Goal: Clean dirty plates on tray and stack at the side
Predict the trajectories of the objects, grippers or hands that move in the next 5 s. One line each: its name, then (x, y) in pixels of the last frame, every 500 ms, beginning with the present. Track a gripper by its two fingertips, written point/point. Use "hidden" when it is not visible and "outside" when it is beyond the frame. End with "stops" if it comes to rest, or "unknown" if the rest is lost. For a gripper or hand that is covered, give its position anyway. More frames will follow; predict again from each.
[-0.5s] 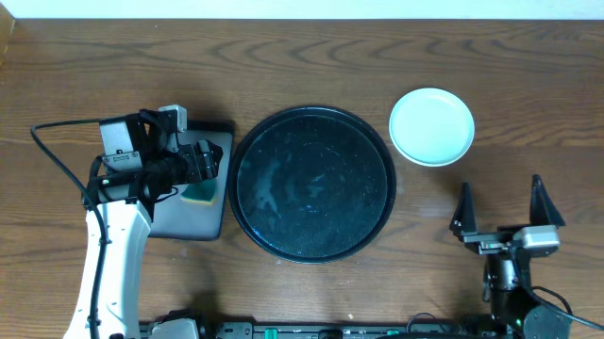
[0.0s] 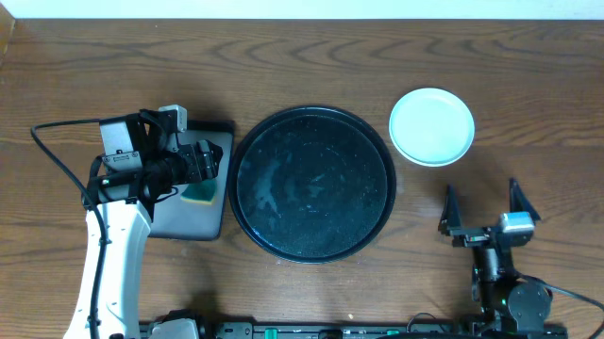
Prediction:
robot's left gripper: (188, 154)/(219, 150) (188, 154)/(220, 150) (188, 154)/(219, 150) (188, 154)/(219, 150) (182, 147)/(215, 146) (160, 145)/(203, 151) (168, 203)/(212, 210) (182, 256)/(227, 270) (187, 254)/(230, 268) (182, 189)/(226, 204) (174, 177)/(219, 189)
robot's right gripper: (450, 185)/(508, 179) (450, 191)/(501, 193) stops

